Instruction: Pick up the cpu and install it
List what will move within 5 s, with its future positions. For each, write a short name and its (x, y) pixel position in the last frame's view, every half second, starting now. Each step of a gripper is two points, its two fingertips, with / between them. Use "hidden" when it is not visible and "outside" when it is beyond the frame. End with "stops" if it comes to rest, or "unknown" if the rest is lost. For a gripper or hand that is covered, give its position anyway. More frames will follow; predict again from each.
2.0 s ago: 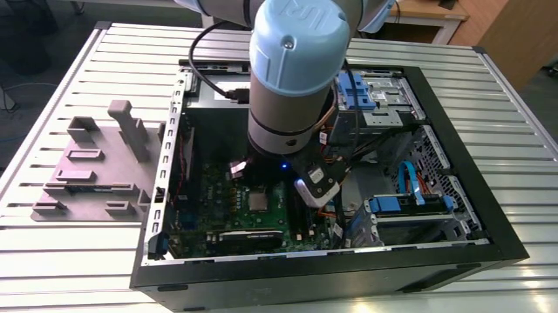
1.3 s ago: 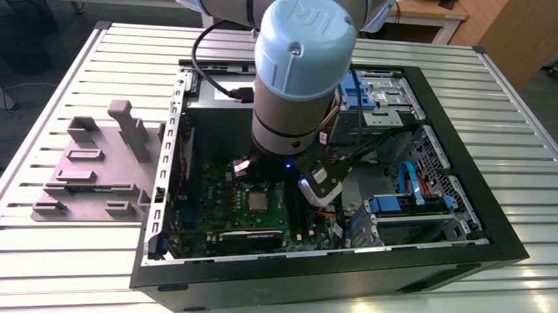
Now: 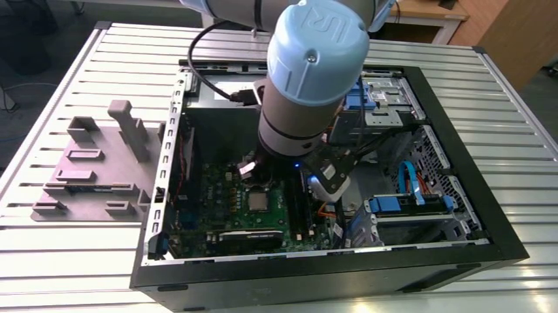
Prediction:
gripper: (276, 187)/(276, 187) (276, 188)/(276, 188) (276, 185)/(276, 185) (276, 181)/(276, 181) (278, 177)/(277, 177) stops

